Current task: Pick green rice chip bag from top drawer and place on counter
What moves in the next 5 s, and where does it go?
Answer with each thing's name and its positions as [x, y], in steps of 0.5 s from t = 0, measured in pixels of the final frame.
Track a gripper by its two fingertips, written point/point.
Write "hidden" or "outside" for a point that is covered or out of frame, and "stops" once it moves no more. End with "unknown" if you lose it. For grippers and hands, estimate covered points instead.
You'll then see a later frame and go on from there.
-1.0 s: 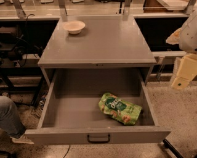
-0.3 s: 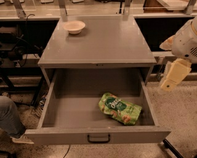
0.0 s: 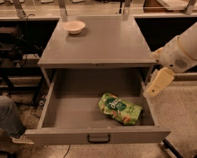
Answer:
green rice chip bag: [120, 109] [120, 109] [120, 109] [120, 109] [120, 109] [120, 109] [120, 109] [120, 109] [120, 109] [121, 109] [127, 97]
robot gripper: [147, 96]/[151, 56] [143, 96]/[148, 56] [141, 97]/[147, 58] [128, 104]/[136, 73] [123, 107]/[132, 78] [118, 110]/[129, 82] [115, 114]/[126, 88] [113, 116]/[124, 93] [113, 116]/[122, 97] [115, 113]/[120, 102] [122, 100]/[126, 92]

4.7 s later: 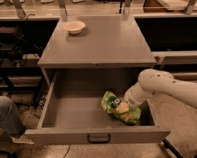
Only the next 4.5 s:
green rice chip bag: [121, 108] [130, 92] [138, 75] [143, 62] [139, 50] [134, 39] [130, 37] [126, 36] [123, 37] [121, 39]
robot gripper: [116, 111]/[120, 104] [125, 94]/[129, 86] [134, 76]/[138, 69] [140, 63]/[144, 56] [136, 52]/[141, 45] [131, 41]/[135, 35] [127, 39]/[131, 33] [123, 37]/[126, 32] [118, 38]/[124, 30] [115, 40]/[124, 28]

